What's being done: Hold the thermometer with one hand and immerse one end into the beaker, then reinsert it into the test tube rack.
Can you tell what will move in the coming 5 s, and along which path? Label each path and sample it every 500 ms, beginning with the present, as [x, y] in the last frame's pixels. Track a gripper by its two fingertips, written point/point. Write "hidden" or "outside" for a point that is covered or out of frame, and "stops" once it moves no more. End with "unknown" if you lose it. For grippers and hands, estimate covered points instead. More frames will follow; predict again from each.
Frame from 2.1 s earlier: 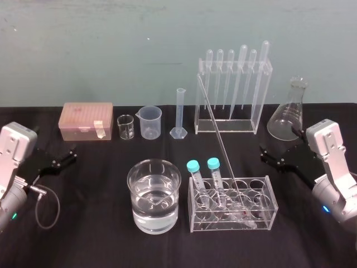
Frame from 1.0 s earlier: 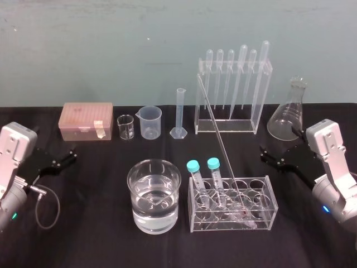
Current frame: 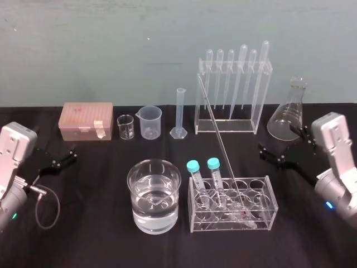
glass thermometer: [221, 145] [221, 145] [221, 145] [221, 145] [221, 145] [222, 145] [222, 145] [222, 145] [225, 124] [237, 114] [208, 55]
robot's right gripper: [255, 141]/[285, 125] [249, 116]/[274, 100] [213, 113]/[232, 98] [186, 119]/[206, 102] [183, 119]/[203, 102] [186, 116]/[200, 104] [193, 112]/[197, 108] [195, 111]/[197, 109] [202, 90]/[204, 89] [222, 80]/[224, 79] outside

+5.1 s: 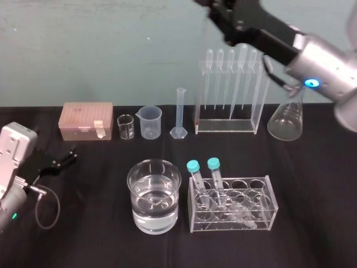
glass thermometer: [202, 44] [184, 76] [167, 108] [150, 140] [150, 142] [150, 143] stops
robot's right gripper: outside [119, 47]/[120, 45] [126, 93]/[127, 91] [127, 108]/[128, 106] [127, 111]/[128, 109] [126, 113]/[127, 111] stops

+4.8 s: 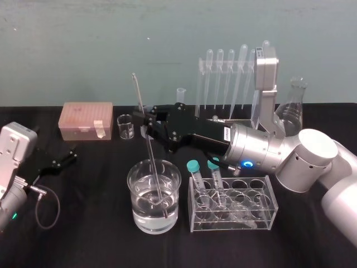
glass thermometer: [150, 146] [149, 147] [149, 147] [150, 147] [150, 145] [149, 146] [148, 147] [152, 125] [175, 61] [245, 52] [257, 93]
robot's right gripper: [127, 115]/[128, 113] [126, 116]/[127, 114] [126, 117]/[127, 115] [126, 117]/[127, 115] [127, 115]/[128, 113] [126, 115]/[127, 113] [126, 117]/[126, 114] [127, 100]/[128, 98] outside [233, 1]/outside [244, 55]/[246, 54]

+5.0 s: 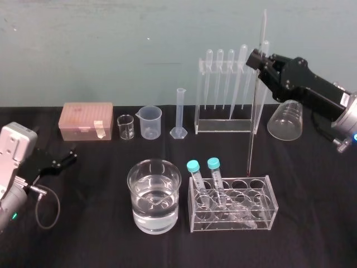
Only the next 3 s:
glass thermometer: [257, 93] [245, 109] [241, 124] [236, 139] [230, 143] [224, 144] [221, 145]
robot's right gripper: [244, 55]/[246, 54] [233, 73]/[234, 71] [222, 96]/[223, 94] [217, 109]/[218, 107] [217, 107]/[218, 106] [211, 111]/[219, 102] [224, 102]/[245, 87]

